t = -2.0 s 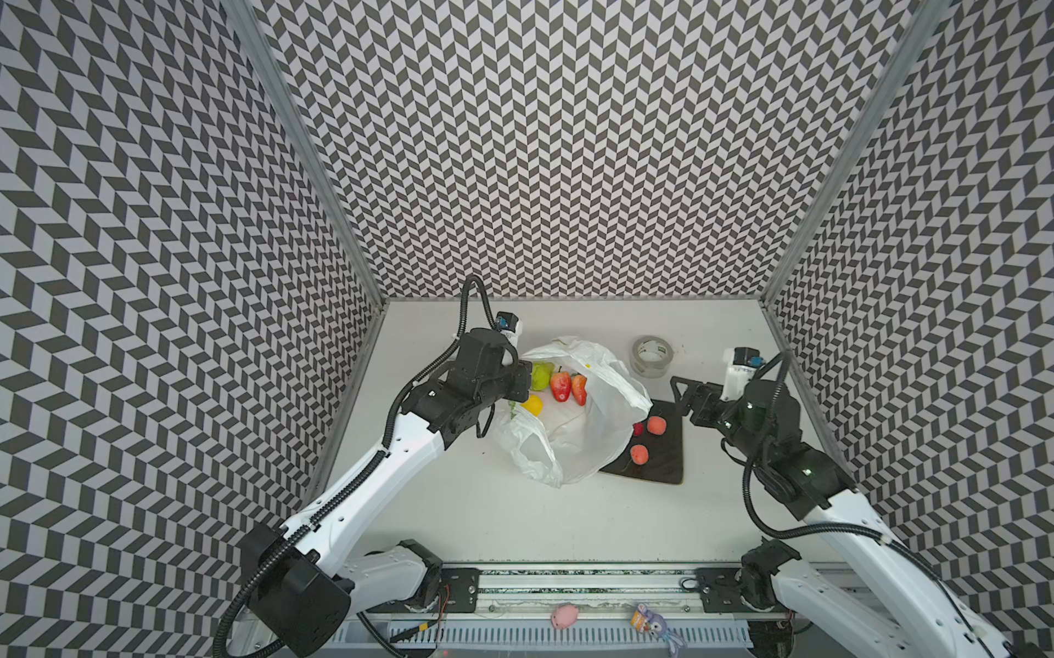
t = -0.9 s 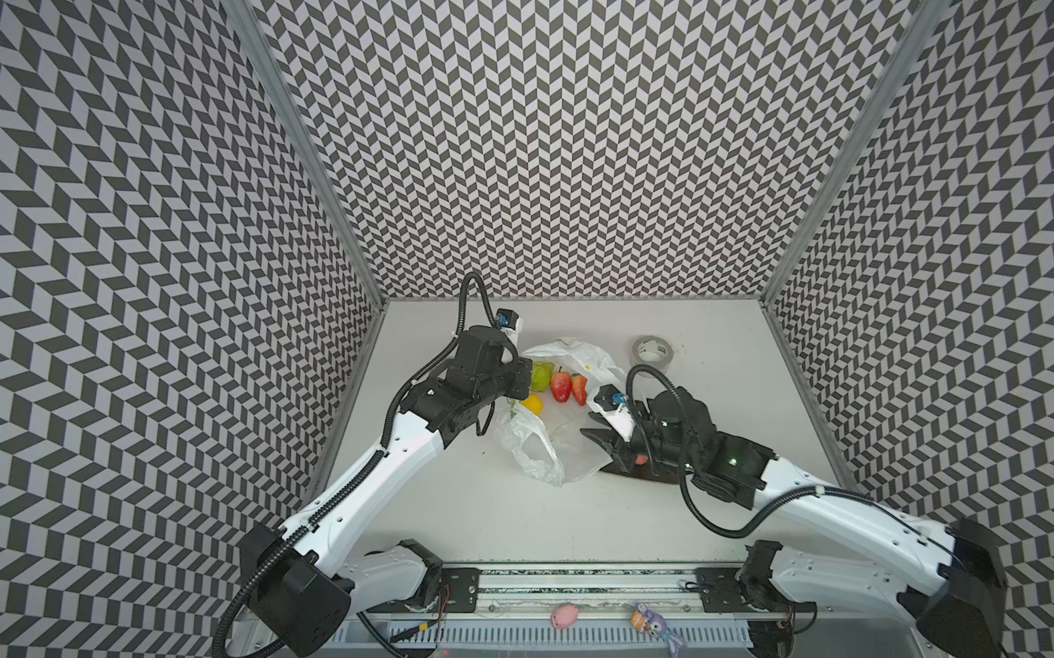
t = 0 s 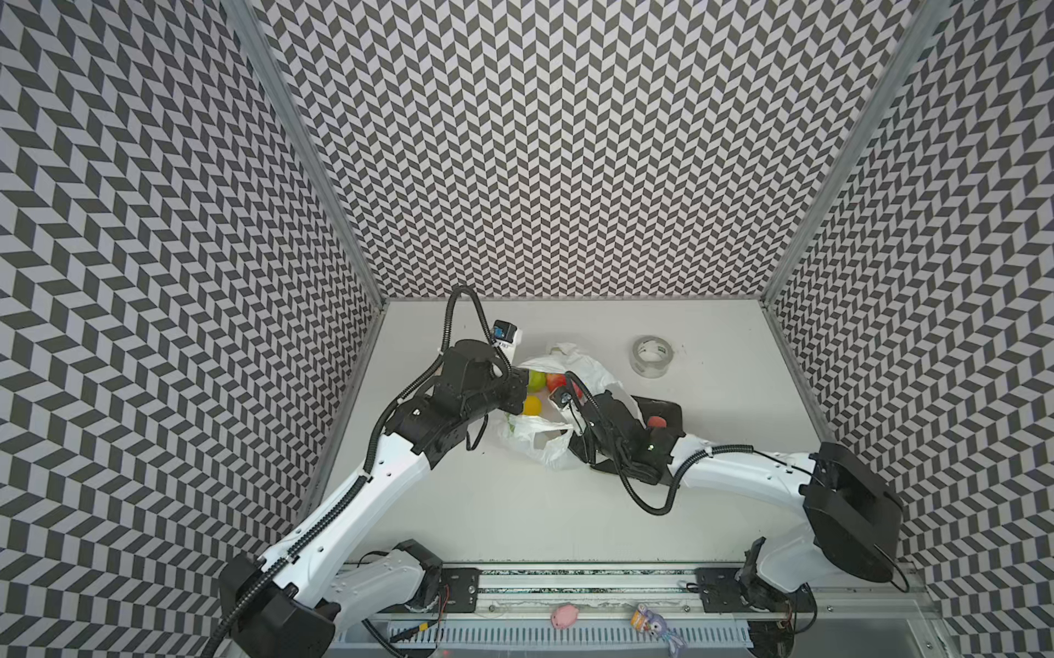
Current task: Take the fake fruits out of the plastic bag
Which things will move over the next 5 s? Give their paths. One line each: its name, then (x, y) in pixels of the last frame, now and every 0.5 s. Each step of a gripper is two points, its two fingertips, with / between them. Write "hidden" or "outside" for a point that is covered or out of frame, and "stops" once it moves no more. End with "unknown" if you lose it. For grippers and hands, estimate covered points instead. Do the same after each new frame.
white plastic bag with lemon print: (565, 405) (557, 419) (563, 419) (568, 418) (565, 418) (561, 424) stops
left gripper: (527, 388)/(527, 396) (520, 413)/(519, 421) (528, 408)/(524, 422) (527, 403)/(522, 421) (495, 396)/(487, 409) (496, 409)/(493, 416) stops
right gripper: (557, 406)/(560, 431) (565, 421)/(553, 441) (549, 417)/(544, 438) (537, 412)/(536, 435) (538, 410)/(531, 431) (540, 409)/(531, 429) (541, 404)/(533, 425) (541, 400)/(534, 421) stops

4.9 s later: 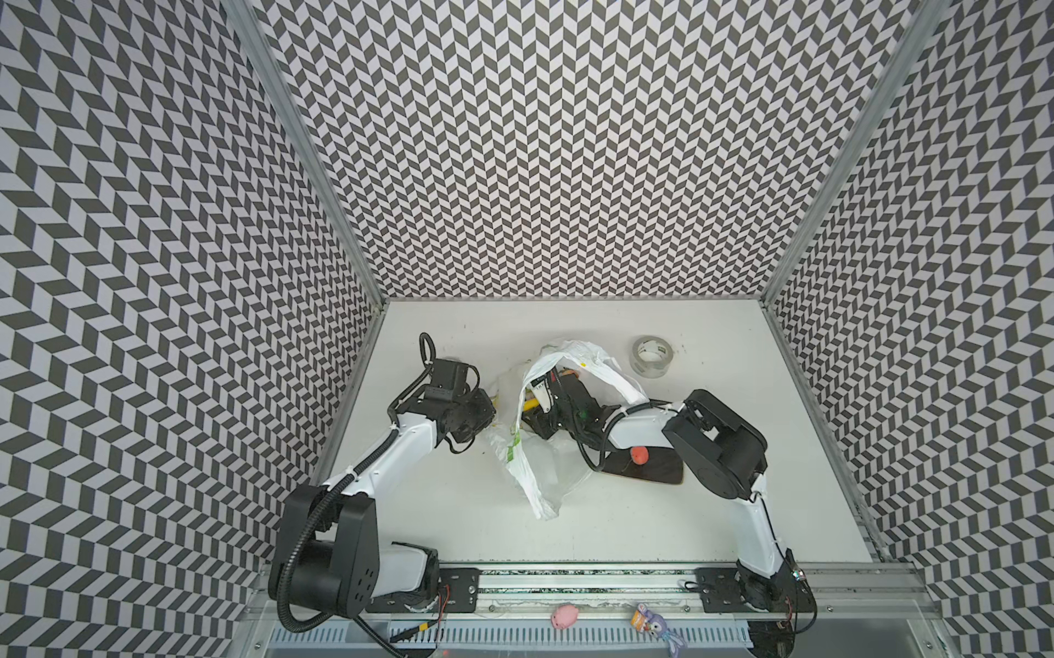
white plastic bag with lemon print: (555, 423) (549, 427) (544, 429) (539, 427) (534, 423) stops
yellow lemon with leafy stem: (532, 403) (548, 420) (568, 439) (603, 450) (646, 446) (643, 428) (640, 410) (637, 392) (636, 400) stops
red-orange fruit: (571, 378) (568, 383) (563, 385) (553, 384) (538, 382) stops
left gripper: (494, 405)/(492, 411) (488, 406)/(487, 412) (485, 404)/(483, 411) (480, 403)/(478, 410) (469, 403)/(468, 410) stops
right gripper: (532, 396)/(524, 416) (550, 411)/(540, 431) (570, 428)/(561, 451) (607, 439)/(596, 464) (655, 436)/(639, 462) (651, 418)/(637, 441) (647, 401)/(636, 421) (642, 383)/(634, 400) (641, 392)/(631, 408) (644, 380)/(637, 399) (643, 373)/(637, 392)

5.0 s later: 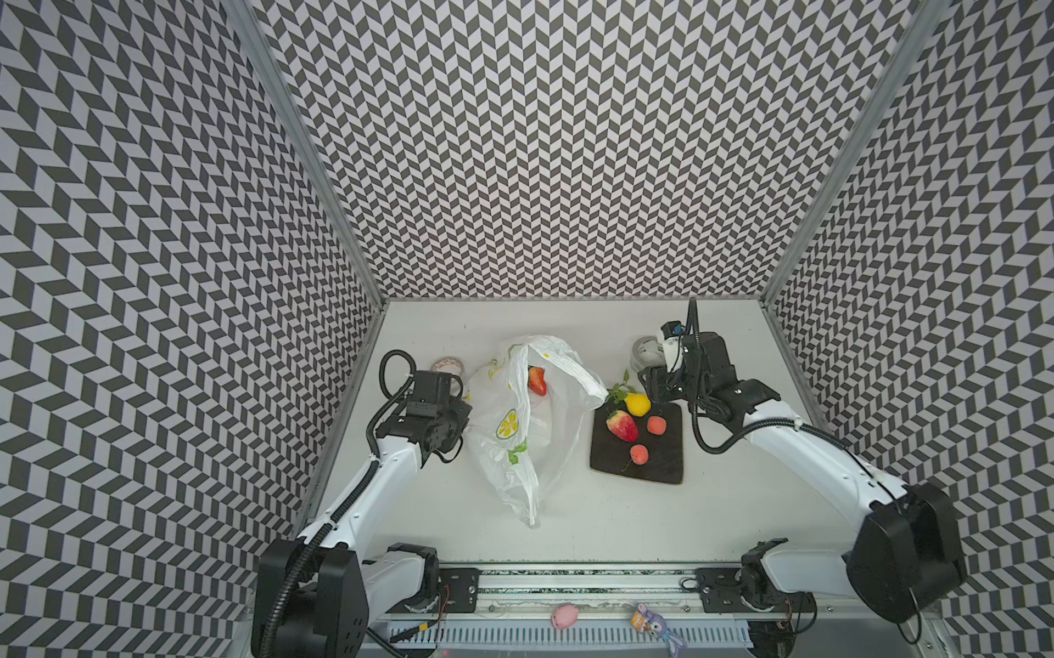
right gripper: (647, 370)/(642, 390) (580, 406)/(565, 426) (565, 434)/(550, 454) (581, 434)/(568, 453) (544, 423)/(533, 443) (532, 411)/(522, 431) (524, 408)/(518, 431) (514, 407)/(509, 431) (506, 405)/(501, 429) (498, 395)/(495, 418) (494, 396)/(492, 419)

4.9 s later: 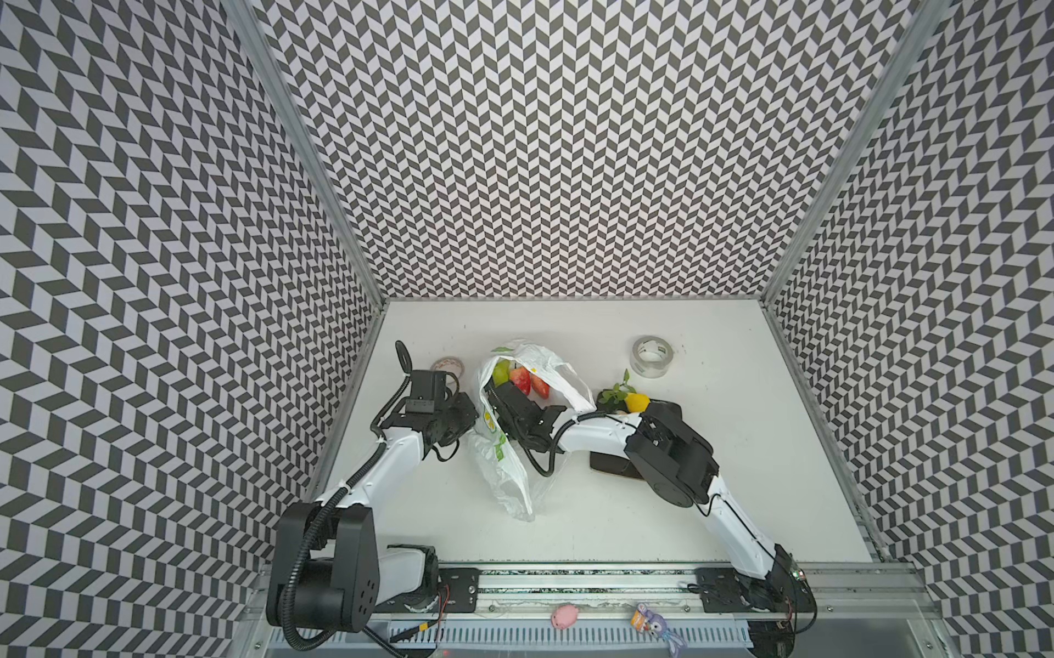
red strawberry with green top: hidden (509, 416) (525, 434) (573, 452) (636, 449) hidden hidden (667, 462) hidden hidden (667, 462)
right gripper: (492, 395)/(491, 418) (505, 403)/(501, 425) (527, 424)/(519, 447) (575, 440)/(564, 467) (647, 440)/(637, 464) (670, 448)/(661, 471) (665, 447)/(656, 470) (655, 438)/(648, 462) (635, 433)/(627, 455) (578, 433)/(569, 457) (534, 418)/(527, 444)

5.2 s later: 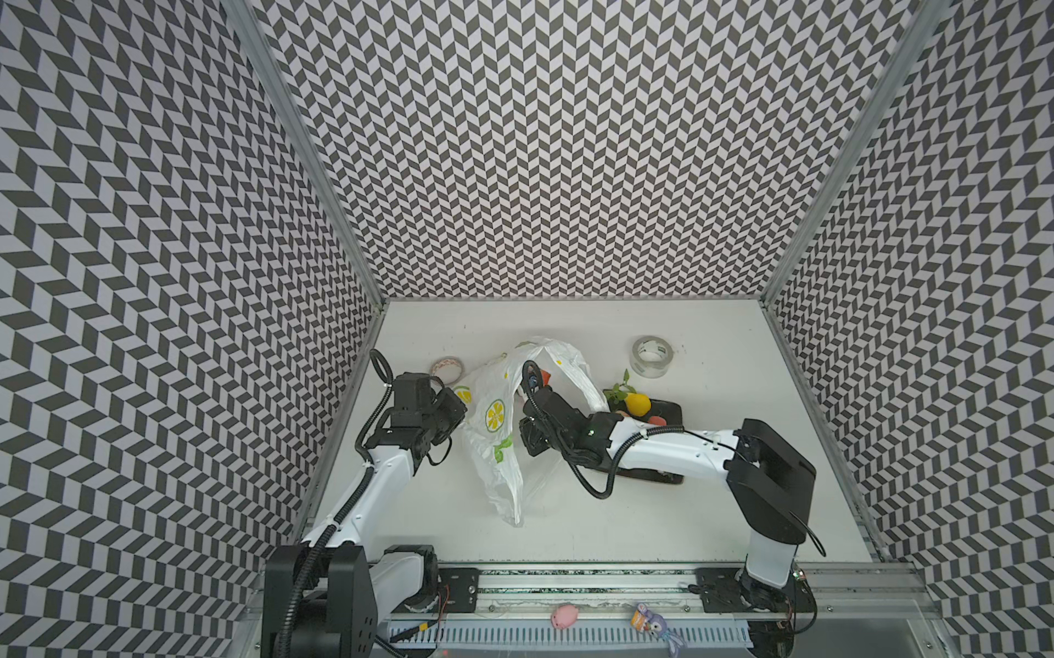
white plastic bag with lemon print: (525, 421) (527, 423) (526, 422) (529, 417) (533, 404) (542, 393) stops
green pear: hidden hidden hidden hidden hidden hidden hidden hidden (566, 410) (606, 410) hidden
left gripper: (464, 401)/(464, 408) (463, 387)/(465, 399) (457, 326)/(468, 350) (483, 328)/(490, 347) (486, 346)/(493, 366) (489, 349)/(491, 371) (488, 348)/(490, 365) (480, 349)/(482, 357) stops
right gripper: (527, 408)/(522, 433) (530, 404)/(525, 427) (530, 397)/(525, 420) (539, 382)/(534, 407) (533, 366)/(528, 391) (535, 351)/(530, 377) (545, 359)/(540, 385) (557, 380)/(551, 405) (571, 398)/(560, 420) (623, 405)/(613, 429) (646, 421)/(637, 444)

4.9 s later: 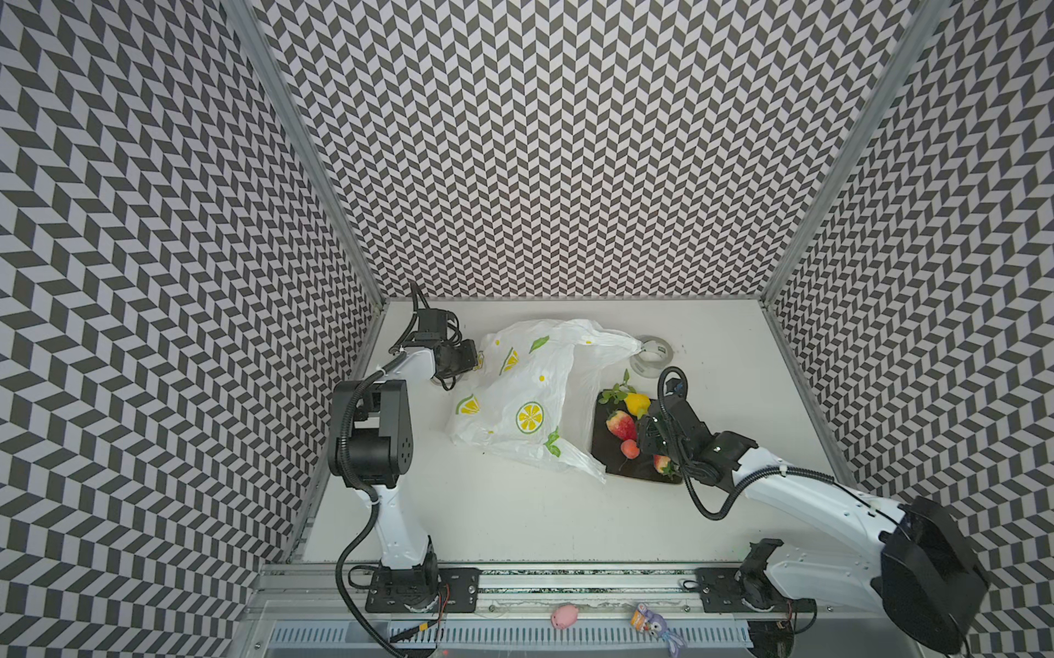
white plastic bag with lemon print: (542, 395) (542, 395) (542, 395) (542, 393) (542, 393) (542, 393) (542, 393) (545, 397) (555, 407) (555, 416) (552, 424)
left gripper: (476, 350)/(478, 359) (476, 350)/(478, 359) (476, 346)/(477, 359) (489, 329)/(493, 352) (555, 321)/(553, 350) (591, 378)/(585, 402) (580, 386)/(573, 406) (571, 394)/(565, 410) (561, 406)/(555, 415) (550, 417)/(545, 424) (543, 432)/(538, 440)
right gripper: (646, 419)/(637, 443) (646, 426)/(636, 449) (638, 403)/(632, 427) (617, 400)/(611, 423) (636, 401)/(629, 423) (642, 408)/(633, 429) (624, 408)/(618, 429) (595, 410)/(591, 428) (569, 412)/(561, 429) (556, 408)/(551, 428) (551, 401)/(544, 422)

